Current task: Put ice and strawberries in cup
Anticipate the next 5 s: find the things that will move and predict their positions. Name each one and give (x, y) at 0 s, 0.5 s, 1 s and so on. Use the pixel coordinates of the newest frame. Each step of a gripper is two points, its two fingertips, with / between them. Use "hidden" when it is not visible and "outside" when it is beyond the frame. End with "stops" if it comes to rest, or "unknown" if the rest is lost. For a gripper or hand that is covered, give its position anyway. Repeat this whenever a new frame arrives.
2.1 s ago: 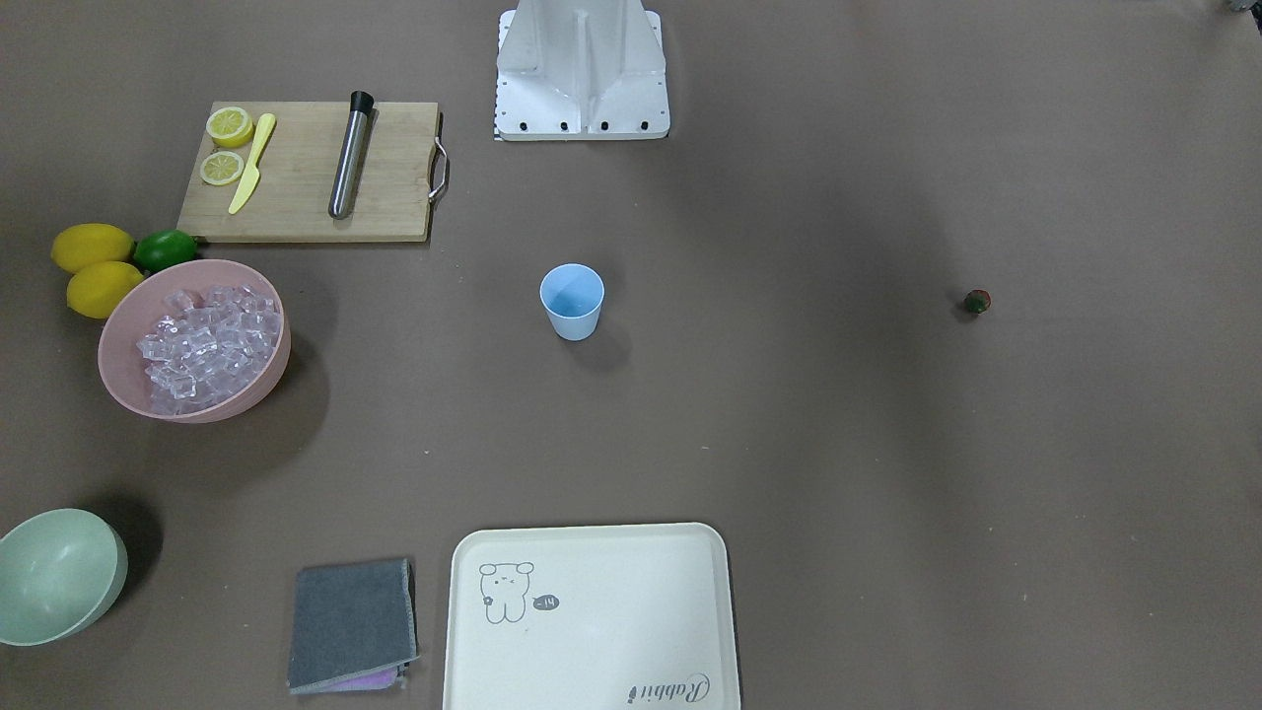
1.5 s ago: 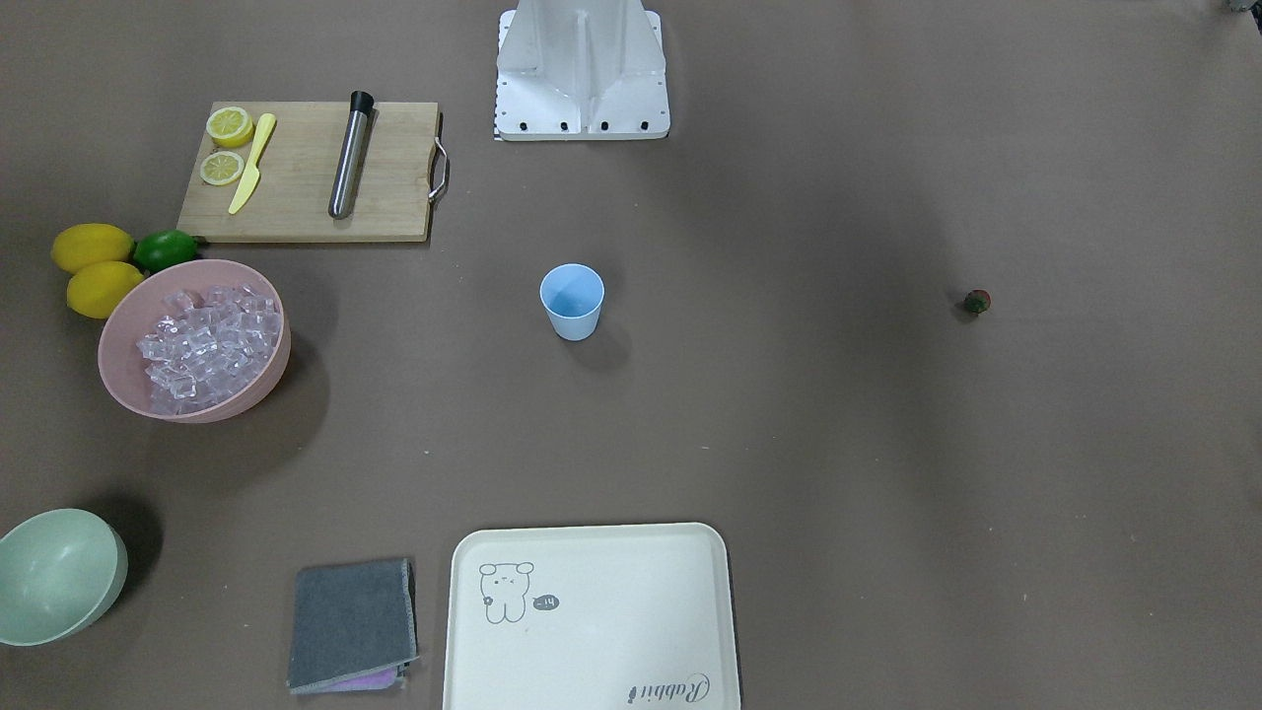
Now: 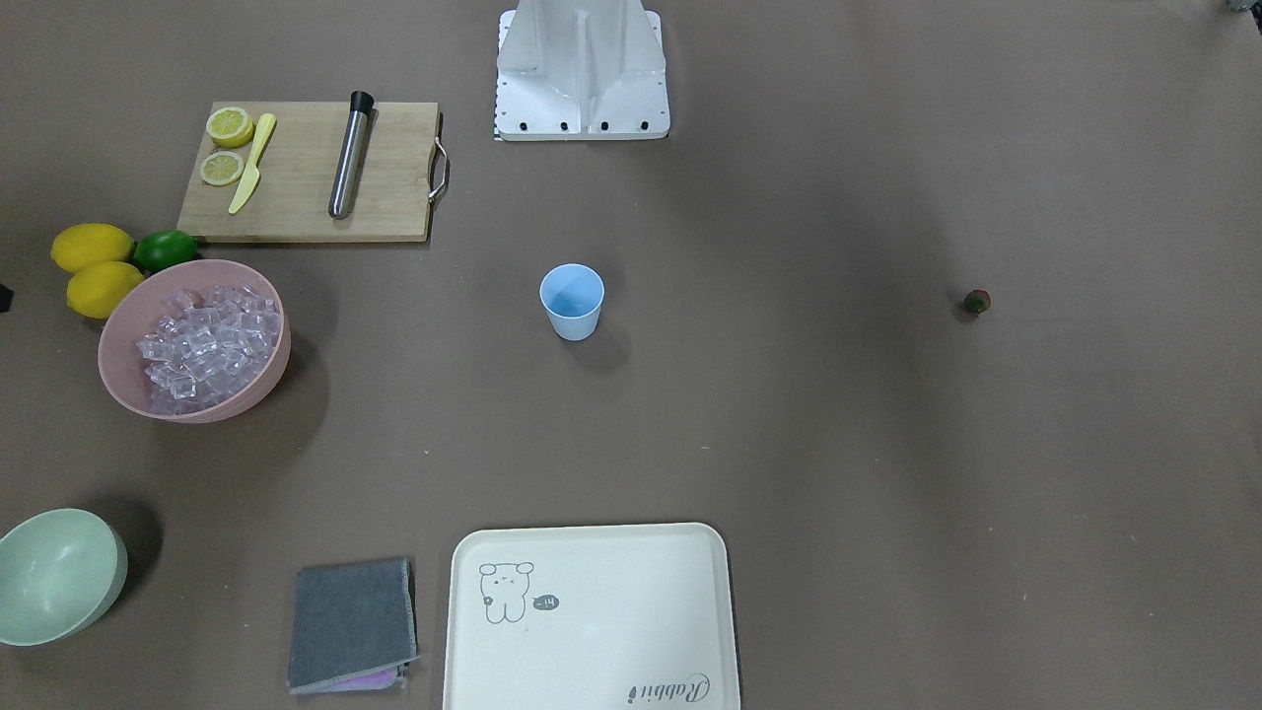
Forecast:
clear ice cube: (215, 335) (215, 335) (215, 335) (215, 335) (218, 336) (220, 337) (229, 335) (270, 321) (311, 307) (363, 297) (445, 289)
robot's right gripper: (53, 307)/outside (178, 305)/(99, 324) (222, 315)/(154, 331) (230, 328)/(167, 342) (237, 330)/(183, 341) (234, 336)/(193, 345) (212, 342)/(187, 347) (180, 336)/(152, 342) (273, 316)/(245, 326) (424, 285)/(399, 300) (527, 295)/(507, 311)

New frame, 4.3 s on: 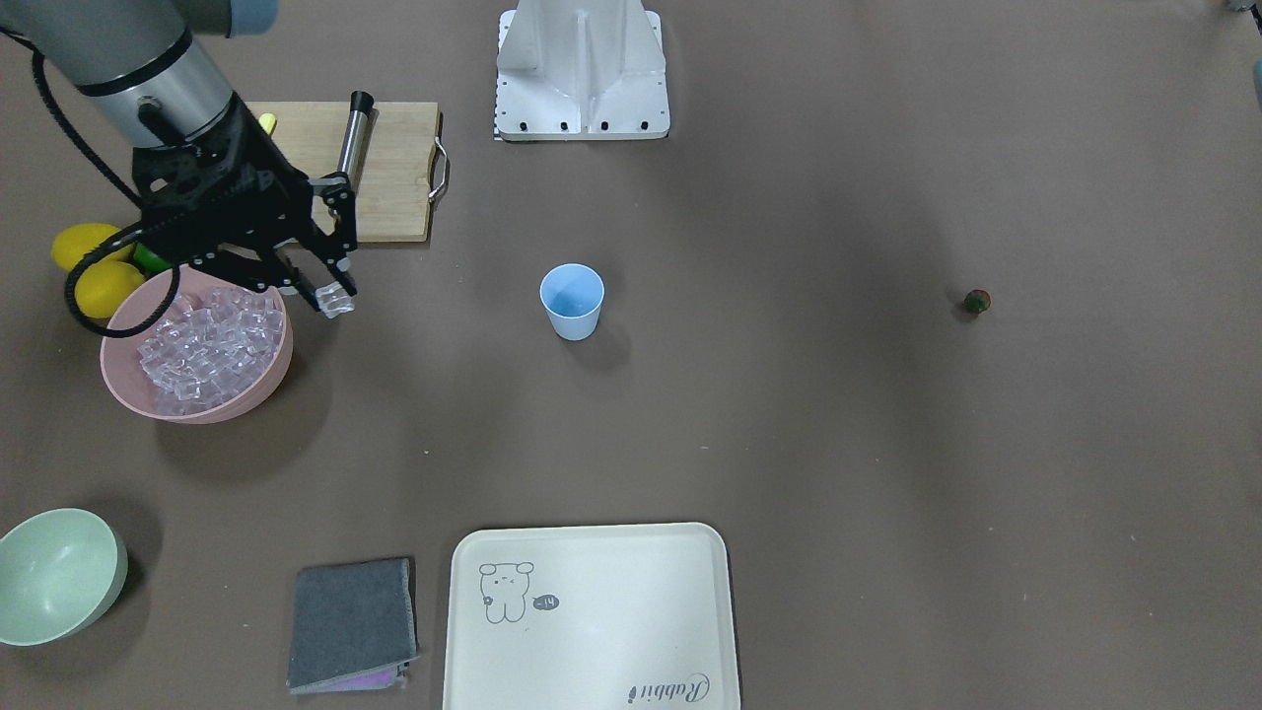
clear ice cube: (333, 300) (415, 292) (497, 284) (578, 277) (580, 289) (575, 303) stops
robot's right gripper: (377, 288)/(350, 302) (491, 298)/(469, 313) (569, 283)/(550, 298) (596, 273)/(579, 287) (585, 276)/(568, 290) (584, 277)/(564, 293) (589, 253)/(532, 300) (491, 280)/(425, 334) (344, 319)/(262, 369) (236, 325)/(149, 365) (218, 325)/(133, 358)

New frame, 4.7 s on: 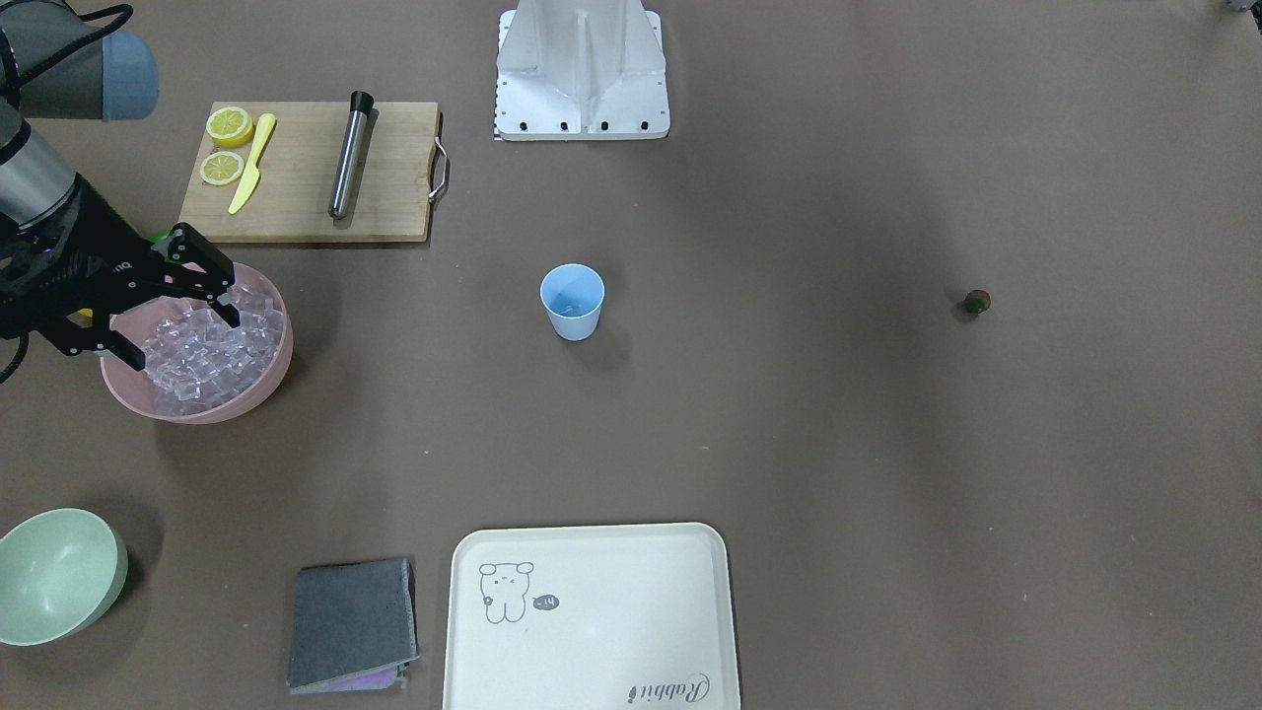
clear ice cube: (229, 339) (229, 339) (229, 339) (229, 339) (229, 339) (225, 340) (209, 344) (194, 347) (210, 348) (272, 345) (429, 316)
robot's right gripper: (218, 327)/(131, 362) (226, 322)/(145, 354) (233, 326)/(160, 355) (246, 328)/(181, 353) (258, 325)/(200, 348) (259, 327)/(208, 348) (244, 339)/(220, 349) (220, 345)/(200, 353) (193, 338)/(172, 347) (273, 338)/(252, 350) (433, 311)/(414, 324)

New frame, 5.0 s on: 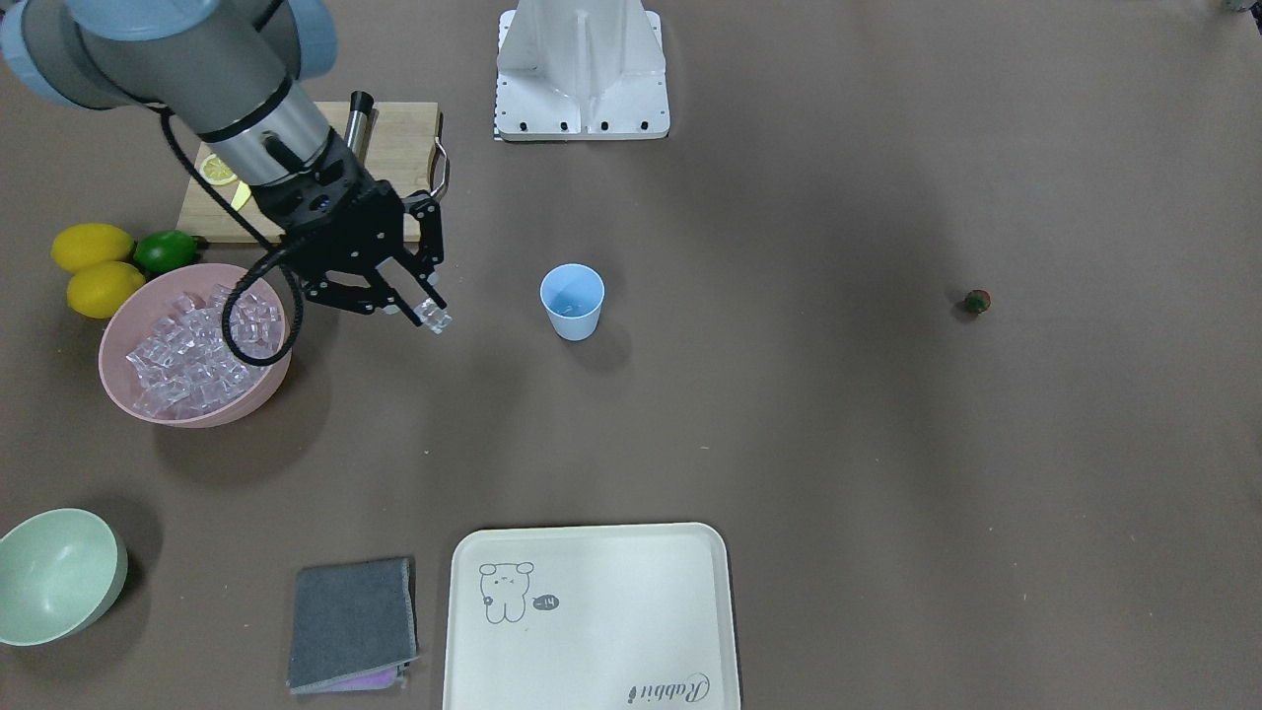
clear ice cube: (434, 316) (493, 300) (552, 284) (576, 280) (569, 290) (568, 301) stops
robot's right gripper: (437, 310)/(419, 324) (550, 277)/(533, 290) (591, 271)/(576, 283) (581, 279)/(567, 291) (575, 288)/(560, 299) (575, 276)/(544, 301) (550, 275)/(487, 324) (449, 303)/(377, 353) (328, 294)/(250, 336) (241, 289)/(157, 320) (193, 317)/(107, 337)

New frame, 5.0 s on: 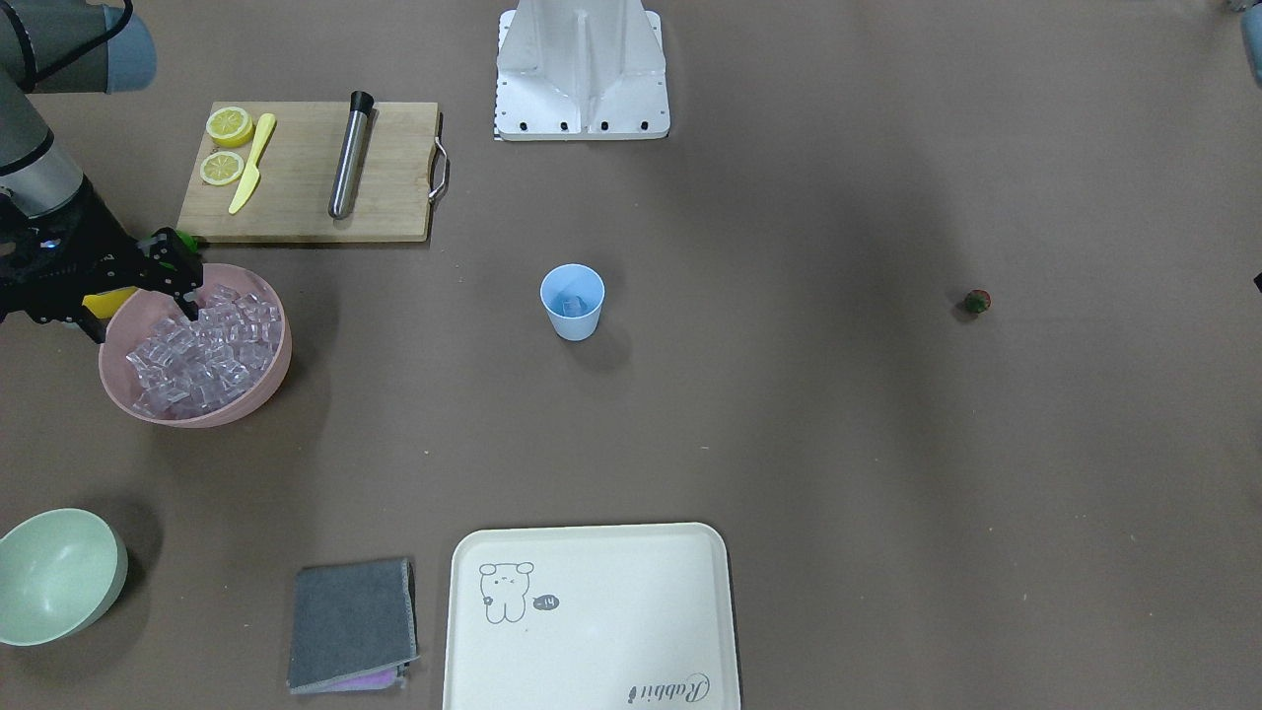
clear ice cube: (174, 361) (174, 361) (174, 361) (174, 361) (174, 361) (174, 361) (174, 362) (169, 365) (154, 367) (168, 367) (234, 361)
robot's left gripper: outside outside/(1253, 292) outside/(1249, 292) outside/(1256, 295) outside/(1258, 297) outside/(1253, 297) outside/(1239, 299) outside/(1222, 301) outside/(1205, 305) stops
robot's right gripper: (193, 318)/(106, 338) (199, 334)/(114, 350) (202, 337)/(126, 351) (204, 340)/(136, 352) (205, 344)/(154, 354) (200, 346)/(148, 356) (198, 353)/(148, 363) (188, 363)/(154, 370) (169, 368)/(140, 374) (170, 364)/(140, 371) (245, 359)/(215, 371)

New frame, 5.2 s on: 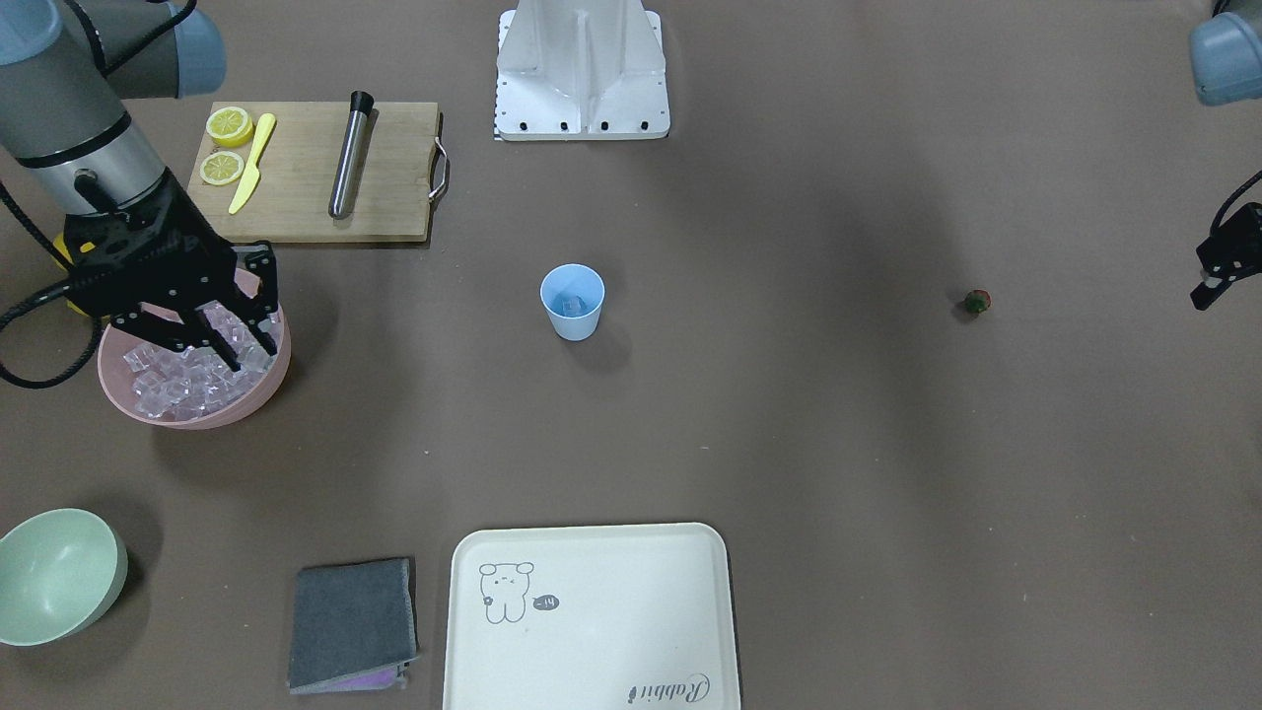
clear ice cube: (254, 359) (394, 316) (499, 288) (535, 287) (571, 286) (577, 298) stops
robot's left gripper: outside/(1200, 305) outside/(1199, 302) outside/(1199, 300) outside/(1199, 297) outside/(1199, 297) outside/(1199, 296) outside/(1187, 293) (1241, 325)/(1152, 299) (1146, 351)/(1061, 326) (1108, 371)/(1028, 349) (1088, 372)/(1013, 353)
robot's right gripper: (280, 352)/(251, 365) (416, 311)/(391, 327) (521, 280)/(500, 297) (574, 279)/(554, 294) (592, 285)/(573, 300) (593, 280)/(566, 302) (560, 278)/(500, 329) (410, 326)/(338, 386) (223, 350)/(138, 410) (102, 358)/(9, 415) (74, 362)/outside

